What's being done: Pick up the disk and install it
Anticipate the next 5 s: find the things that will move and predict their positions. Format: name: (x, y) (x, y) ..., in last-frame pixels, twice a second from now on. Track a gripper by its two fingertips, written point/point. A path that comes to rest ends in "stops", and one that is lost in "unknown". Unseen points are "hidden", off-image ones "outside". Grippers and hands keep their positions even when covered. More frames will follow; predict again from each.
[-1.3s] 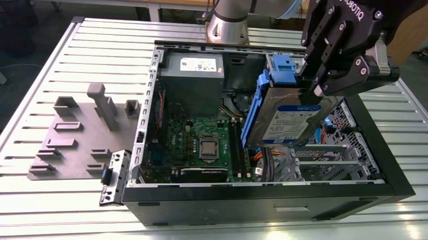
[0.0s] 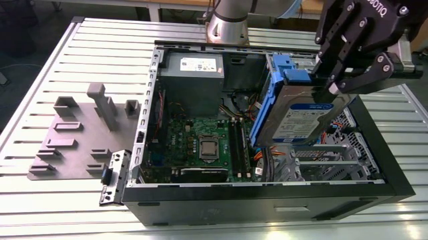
hard disk in blue caddy: (302, 110) (308, 111) (314, 113) (320, 114) (326, 115) (332, 116) (337, 117) (342, 117) (345, 118) (348, 119) (353, 119)
gripper: (313, 84)/(320, 99) (323, 84)/(330, 99) (331, 86)/(338, 100) (336, 89)/(343, 104) (342, 90)/(350, 105) (349, 90)/(358, 105) (356, 90)/(365, 105) (361, 91)/(370, 106) (363, 91)/(373, 107) (368, 92)/(377, 107) (373, 93)/(383, 108)

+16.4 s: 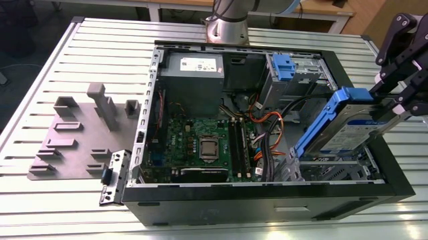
gripper: (371, 101)/(380, 116) (371, 101)/(380, 116) (370, 102)/(378, 117) (368, 104)/(375, 119) (364, 108)/(371, 123) (364, 109)/(370, 124) (366, 107)/(373, 122) stops

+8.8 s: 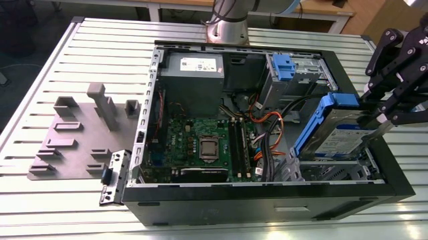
hard disk in blue caddy: (343, 128) (344, 127) (345, 127) (346, 127) (347, 128) (347, 129) (348, 129) (348, 131) (346, 133) (344, 136) (340, 139)
gripper: (360, 110)/(367, 125) (361, 109)/(368, 124) (363, 107)/(370, 122) (364, 108)/(371, 123) (365, 110)/(372, 125) (365, 110)/(373, 125) (366, 110)/(373, 125) (365, 111)/(374, 126) (363, 113)/(371, 128) (359, 117)/(367, 132) (355, 122)/(363, 137)

